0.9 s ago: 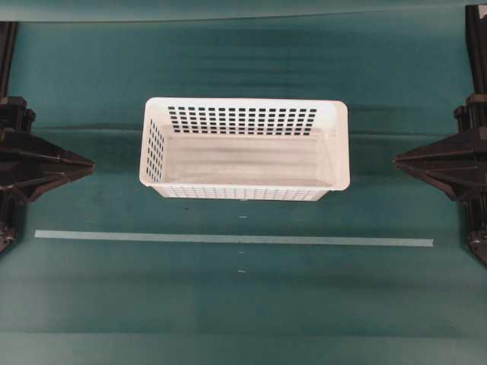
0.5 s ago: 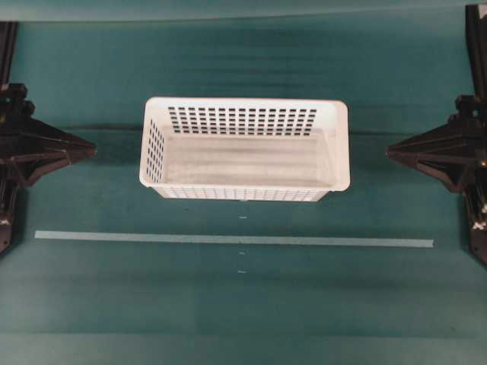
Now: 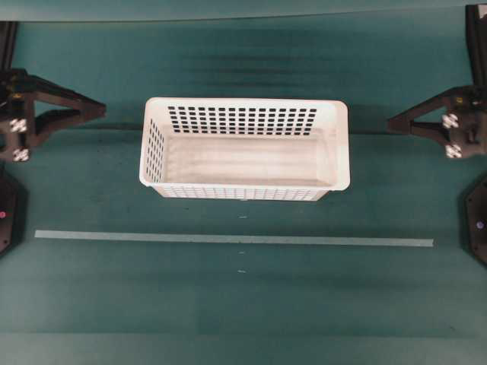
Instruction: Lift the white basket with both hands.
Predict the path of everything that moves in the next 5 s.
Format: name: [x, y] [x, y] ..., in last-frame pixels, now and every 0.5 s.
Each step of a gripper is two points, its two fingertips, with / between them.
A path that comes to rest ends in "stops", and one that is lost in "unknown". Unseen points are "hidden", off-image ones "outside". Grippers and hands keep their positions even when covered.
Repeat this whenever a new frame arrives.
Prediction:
robot's left gripper: [107, 108]/[107, 108] [125, 130]/[125, 130] [132, 133]/[133, 134] [119, 133]/[142, 134] [124, 139]/[167, 140] [153, 147]/[196, 150] [154, 154]/[196, 157] [172, 154]/[179, 154] [174, 154]/[177, 154] [172, 150]/[174, 150] [173, 167]/[175, 167]
robot's right gripper: [388, 124]/[388, 124] [382, 152]/[382, 152] [380, 137]/[381, 137] [347, 130]/[373, 127] [318, 132]/[369, 129] [305, 147]/[352, 147] [297, 151]/[343, 152] [316, 152]/[325, 153] [318, 152]/[325, 153] [322, 150]/[329, 150] [321, 163]/[329, 163]

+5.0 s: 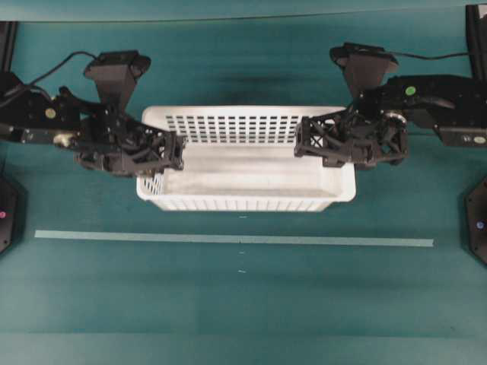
white perforated plastic basket: [246, 157] [246, 187] [246, 210] [247, 219] [246, 221] [244, 224] stops
robot's left gripper: [173, 167]/[175, 167] [171, 192]/[173, 192] [170, 216]/[172, 216] [170, 228]/[173, 228] [170, 231]/[172, 231] [164, 233]/[167, 234] [164, 235]/[166, 235] [146, 233]/[180, 238] [149, 234]/[188, 239] [136, 226]/[174, 229] [115, 206]/[141, 215]
robot's right gripper: [321, 163]/[329, 163] [323, 195]/[331, 196] [324, 219]/[331, 219] [324, 227]/[331, 227] [323, 229]/[331, 229] [321, 230]/[329, 230] [319, 231]/[326, 231] [299, 231]/[335, 231] [293, 231]/[340, 230] [312, 226]/[361, 225] [316, 208]/[357, 195]

